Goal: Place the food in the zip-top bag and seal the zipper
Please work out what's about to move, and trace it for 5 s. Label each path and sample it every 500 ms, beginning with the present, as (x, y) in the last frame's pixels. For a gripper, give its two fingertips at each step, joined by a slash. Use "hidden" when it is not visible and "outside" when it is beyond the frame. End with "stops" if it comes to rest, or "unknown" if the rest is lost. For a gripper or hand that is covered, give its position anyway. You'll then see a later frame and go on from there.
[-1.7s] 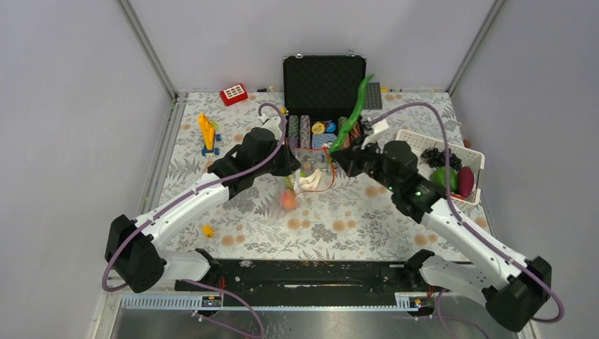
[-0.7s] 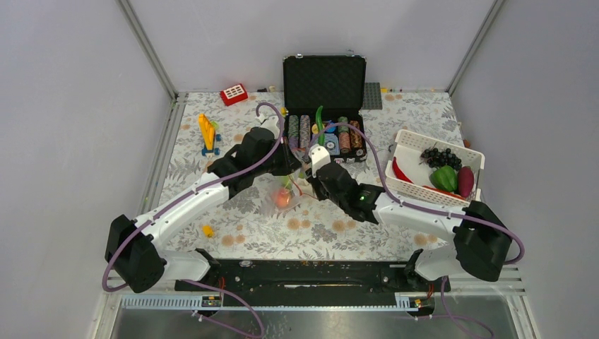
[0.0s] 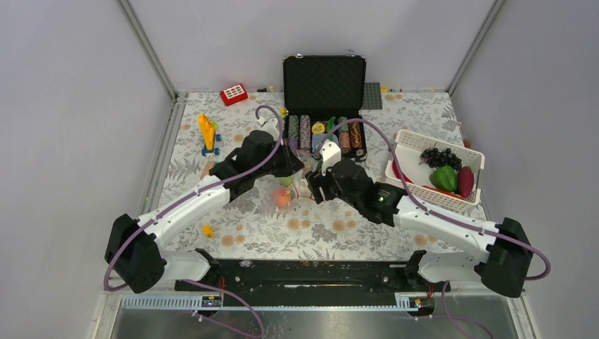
long green chili pepper: (321, 151) (323, 155) (323, 157) (313, 158) (308, 155) (306, 154) (306, 157) (306, 163) (305, 169) (305, 174) (307, 175)
right gripper: (305, 176)/(317, 171) (316, 154)/(327, 143) (323, 143)/(331, 135) (314, 143)/(322, 138) (308, 140)/(315, 136) (307, 139)/(314, 135) (308, 145)/(314, 141) (308, 159)/(314, 155) (306, 169)/(311, 164) (303, 178)/(307, 172) (304, 182)/(308, 177)

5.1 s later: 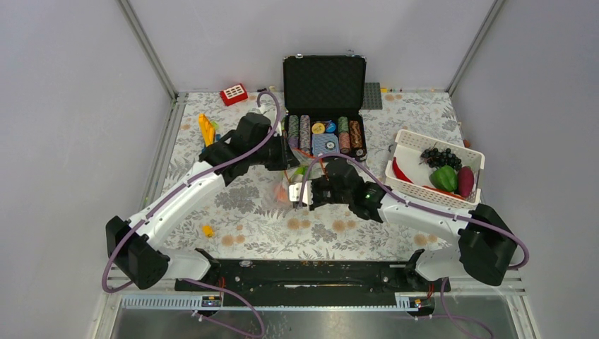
long green chili pepper: (308, 175) (312, 178) (315, 182) stops
orange carrot: (445, 193) (445, 193) (445, 193) (445, 193) (445, 193) (445, 193) (443, 193) (437, 191) (429, 188) (428, 186) (425, 182)
right gripper: (304, 184)/(309, 178) (309, 190)/(317, 171) (313, 197)/(324, 165) (346, 178)/(361, 159) (389, 154)/(406, 158) (399, 159)/(419, 165) (397, 174)/(415, 177) (397, 179)/(414, 177) (402, 180)/(414, 175) (404, 179)/(415, 173) (405, 173)/(415, 170)

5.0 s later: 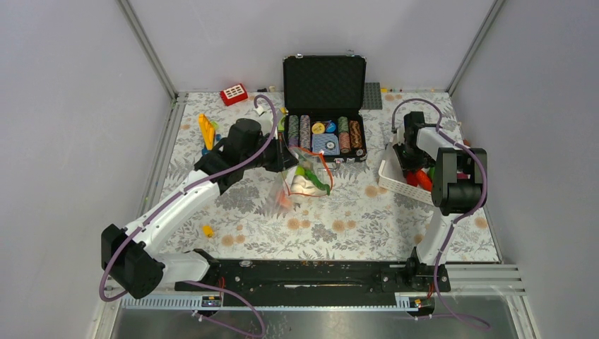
red chili pepper: (410, 174) (415, 165) (383, 155) (325, 149) (305, 164) (305, 177) (305, 182) (306, 187) (306, 187) (306, 183) (303, 183)
white and green vegetable: (303, 183) (303, 183) (303, 183) (303, 183) (299, 181) (294, 179) (292, 182) (290, 186) (292, 183) (298, 179) (296, 178)
right gripper: (405, 172)/(416, 169) (410, 163)/(421, 162) (379, 161)/(390, 158) (321, 164)/(331, 157) (304, 180)/(313, 173) (310, 193)/(317, 182) (317, 189)/(321, 171) (323, 186)/(325, 160) (355, 174)/(361, 156) (401, 160)/(419, 166) (417, 165)/(434, 171)

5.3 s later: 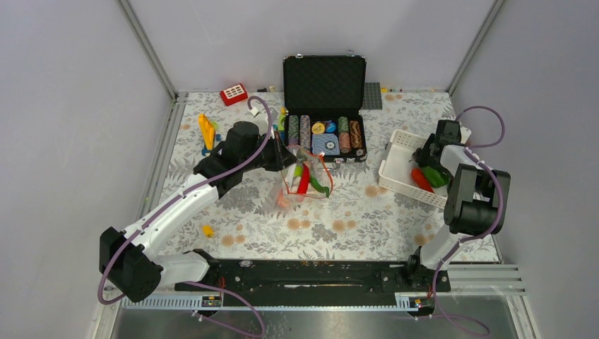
green bell pepper: (435, 176) (427, 178) (423, 177) (416, 172) (363, 159) (327, 165) (306, 178) (301, 181) stops
orange carrot: (421, 181) (415, 183) hidden (409, 185) hidden hidden hidden hidden hidden hidden hidden
right gripper: (418, 164)/(438, 171) (412, 165)/(437, 177) (409, 168)/(435, 180) (403, 164)/(427, 174) (351, 165)/(373, 154) (317, 170)/(337, 159) (299, 172)/(320, 175) (323, 176)/(326, 160) (376, 163)/(392, 164) (396, 168)/(416, 167) (397, 178)/(418, 175)

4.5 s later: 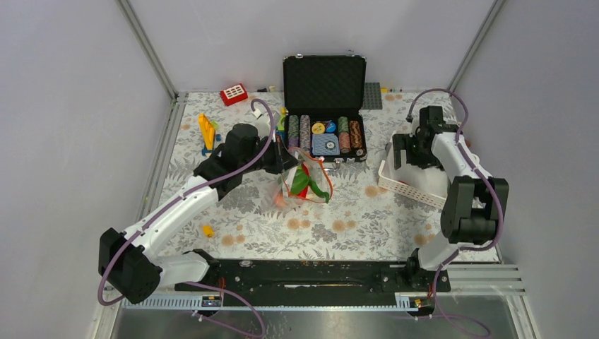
red chili pepper: (303, 184) (302, 185) (302, 185) (302, 185) (301, 185) (301, 185) (301, 185) (301, 185) (302, 186) (302, 186) (315, 190)
orange carrot: hidden hidden hidden (418, 188) (419, 188) (426, 189) (421, 175) (409, 161) (363, 161) (318, 161) (318, 171)
peach: (282, 199) (280, 200) (280, 200) (280, 200) (280, 200) (279, 200) (279, 200) (279, 200) (280, 199) (281, 197) (294, 203)
purple sweet potato: hidden hidden hidden (461, 181) hidden (457, 178) (445, 178) (434, 178) stops
right gripper: (397, 169)/(417, 168) (397, 179)/(418, 176) (401, 182)/(426, 180) (407, 177)/(434, 172) (409, 185)/(432, 177) (417, 189)/(428, 183) (414, 169)/(424, 168) (402, 150)/(413, 153) (356, 154)/(365, 153) (310, 158)/(318, 153) (309, 164)/(318, 161)

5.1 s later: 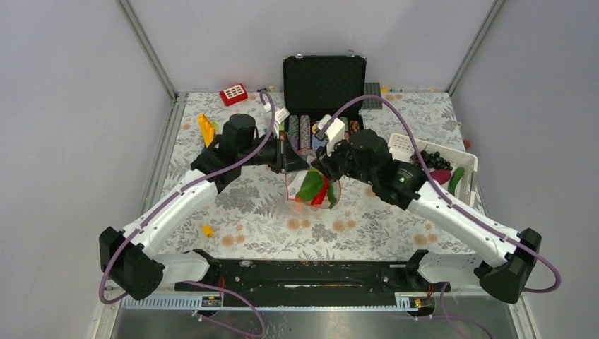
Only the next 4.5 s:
clear zip-top bag: (311, 184) (330, 200) (327, 196) (323, 193) (322, 192) (321, 191) (320, 189) (320, 186) (318, 184) (316, 182)
long green chili pepper: (330, 193) (339, 206) (340, 198) (337, 193) (335, 191) (334, 189) (333, 189) (331, 188) (329, 187) (325, 186)
red chili pepper: (320, 192) (348, 211) (338, 207) (333, 205) (333, 203) (332, 200) (330, 200) (328, 200) (326, 198) (323, 197)
green bell pepper: (311, 185) (330, 201) (322, 198) (317, 197) (316, 197) (315, 198) (313, 196) (312, 196) stops
orange carrot: (323, 175) (353, 190) (344, 184) (336, 178) (333, 177) (330, 178) (330, 177) stops
peach: (299, 205) (328, 226) (324, 221) (321, 219) (321, 218) (321, 218) (319, 216) stops
white and green vegetable: (299, 185) hidden (335, 210) (335, 209) (334, 208) (333, 207) (332, 206) (332, 205) (330, 204) (329, 202)
left gripper: (310, 166)/(308, 169) (321, 179)/(318, 182) (310, 172)/(307, 175) (306, 168)/(304, 171) (306, 168)/(304, 170) (306, 168)/(304, 170) (307, 168)/(306, 170) (309, 168)/(307, 170) (310, 164)/(308, 167) (305, 164)/(303, 167)
right gripper: (314, 166)/(323, 164) (343, 189)/(353, 185) (330, 182)/(342, 178) (323, 175)/(334, 171) (318, 175)/(332, 170) (313, 178)/(330, 170) (325, 173)/(341, 168) (355, 167)/(371, 168) (384, 172)/(400, 178) (407, 162)/(421, 173)

